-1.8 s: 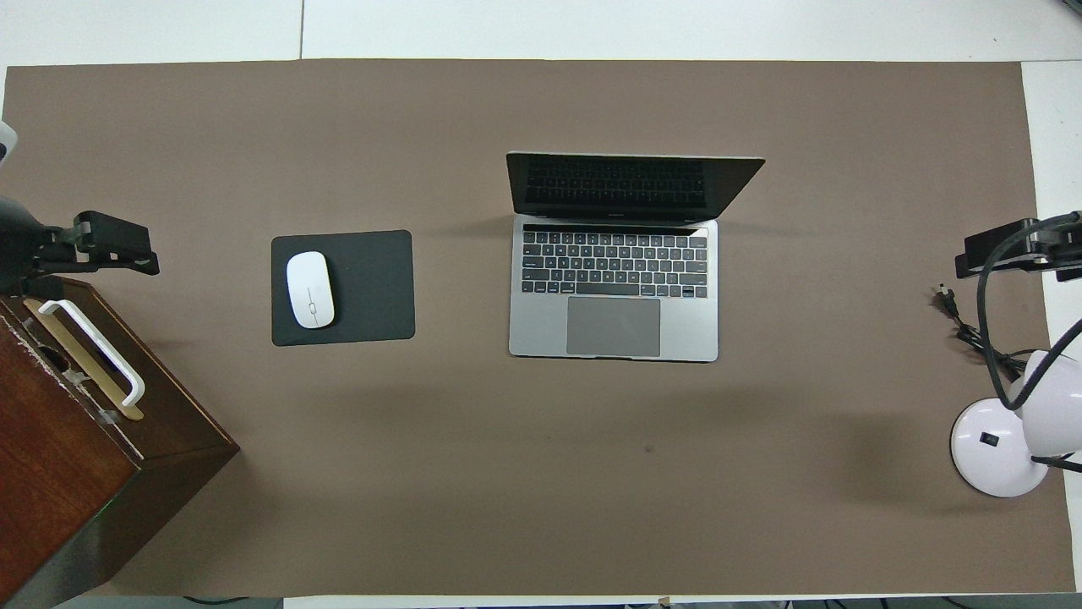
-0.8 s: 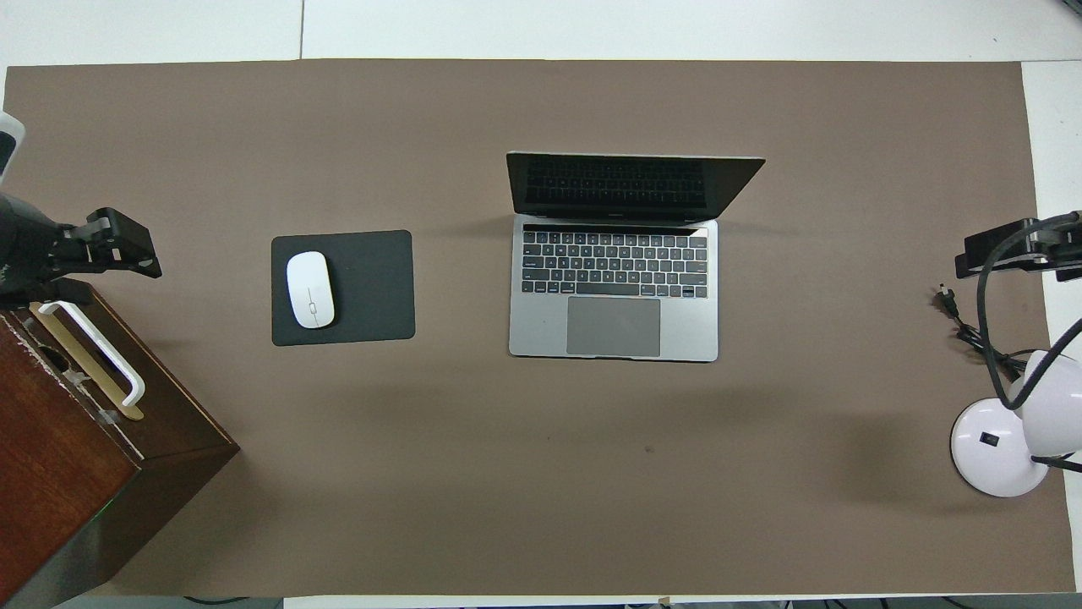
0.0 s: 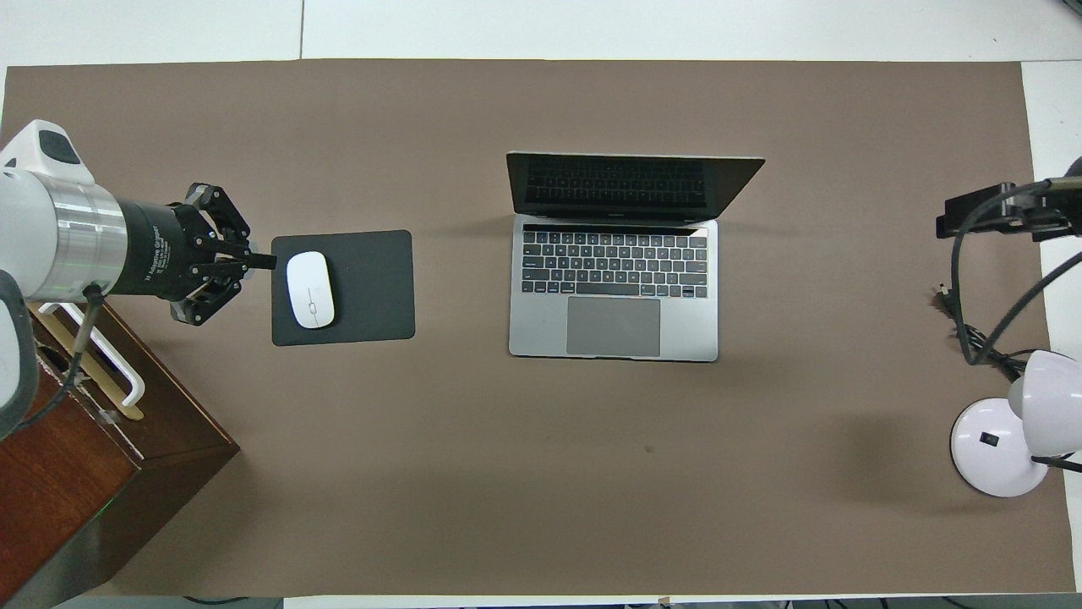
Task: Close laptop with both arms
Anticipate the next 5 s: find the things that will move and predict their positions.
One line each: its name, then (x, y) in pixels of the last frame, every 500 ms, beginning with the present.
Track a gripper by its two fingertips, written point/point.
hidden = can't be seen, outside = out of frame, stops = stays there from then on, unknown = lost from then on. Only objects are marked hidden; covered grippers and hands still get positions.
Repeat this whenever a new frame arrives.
robot's left gripper: (266, 258)/(265, 258) (332, 255)/(332, 256) (378, 262)/(378, 262) (421, 288)/(421, 288) (463, 297)/(463, 297) (490, 327)/(490, 328) (514, 335)/(514, 335) (522, 327)/(522, 328) stops
robot's right gripper: (1034, 229)/(944, 227) (976, 130)/(888, 131) (910, 37)/(853, 40) (790, 7)/(789, 7) (707, 17)/(707, 17) (636, 75)/(635, 75) (635, 109)/(634, 109) (631, 138)/(631, 138) (628, 150)/(627, 151) (628, 151)/(627, 151) (634, 172)/(633, 172)

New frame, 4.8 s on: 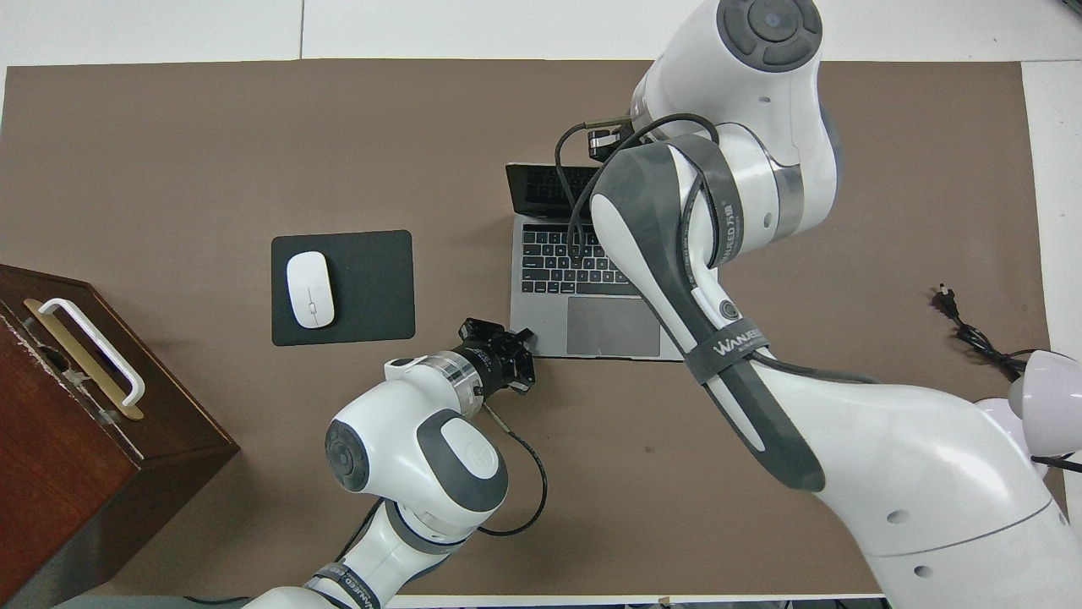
silver laptop: (622, 261) (619, 276) (618, 286) stops
robot's right gripper: (626, 162)/(625, 162) (644, 192)/(643, 192) (646, 219)/(646, 219) (649, 234)/(648, 234) (644, 251)/(644, 251) (635, 263)/(635, 263) (621, 275)/(620, 275) (620, 277)/(620, 277) (621, 279)/(620, 279) stops

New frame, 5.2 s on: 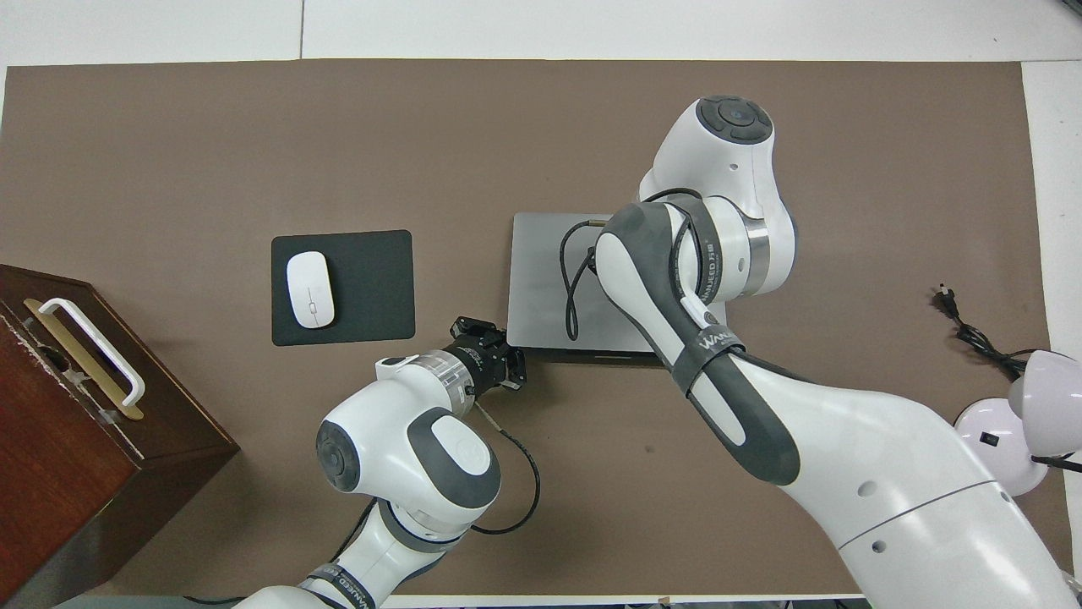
robot's left gripper: (517, 329)/(518, 329) (517, 329)/(518, 329) (517, 329)/(518, 329) (517, 329)/(518, 329) (506, 323)/(506, 323) (490, 317)/(491, 318) (462, 278)/(463, 278) (448, 252)/(448, 252) (400, 202)/(401, 203) (327, 180)/(327, 181) (269, 237)/(268, 238)
robot's right gripper: (618, 287)/(617, 287) (613, 290)/(613, 290) (613, 290)/(613, 290) (613, 290)/(613, 290) (613, 290)/(612, 290) (611, 291)/(610, 291) (610, 291)/(609, 291) (611, 290)/(611, 289) (627, 282)/(627, 282) (685, 249)/(684, 249) (782, 208)/(781, 208)

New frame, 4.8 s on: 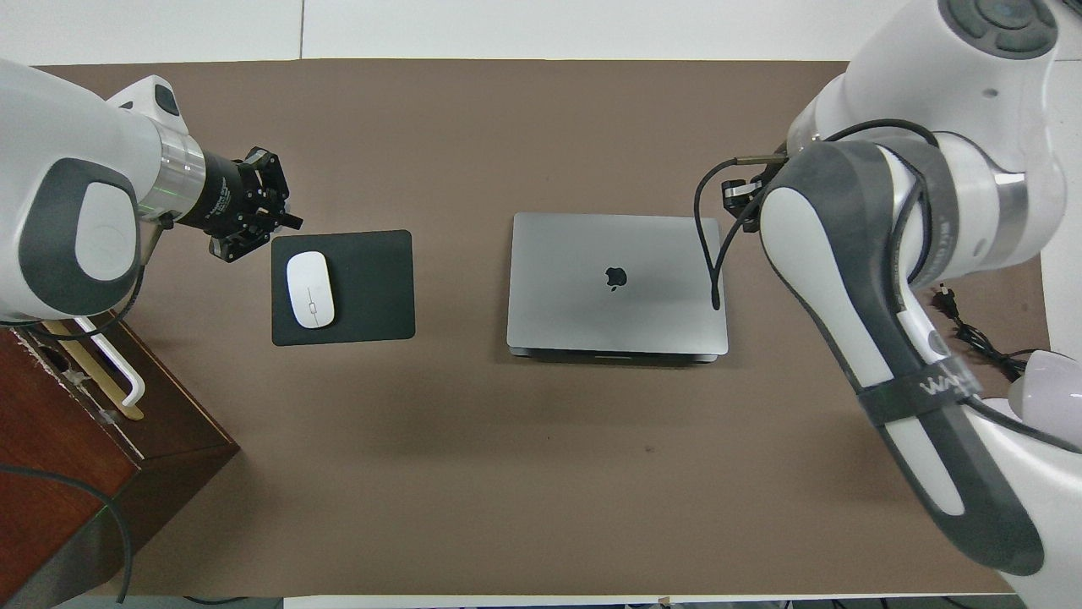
robot's left gripper: (293, 219)/(292, 220) (209, 290)/(208, 291) (159, 311)/(103, 350) (129, 336)/(35, 368) (145, 321)/(57, 349) (162, 283)/(78, 306) (159, 285)/(68, 300) (149, 276)/(57, 293) (157, 262)/(67, 278) (161, 262)/(71, 278) unknown
robot's right gripper: (748, 221)/(747, 221) (850, 190)/(822, 192) (962, 175)/(870, 181) (1043, 181)/(945, 180) outside/(989, 199) (1071, 219)/(974, 211) (1076, 220)/(978, 211) (1073, 230)/(975, 222) (1063, 246)/(967, 241) (1063, 252)/(967, 246) unknown

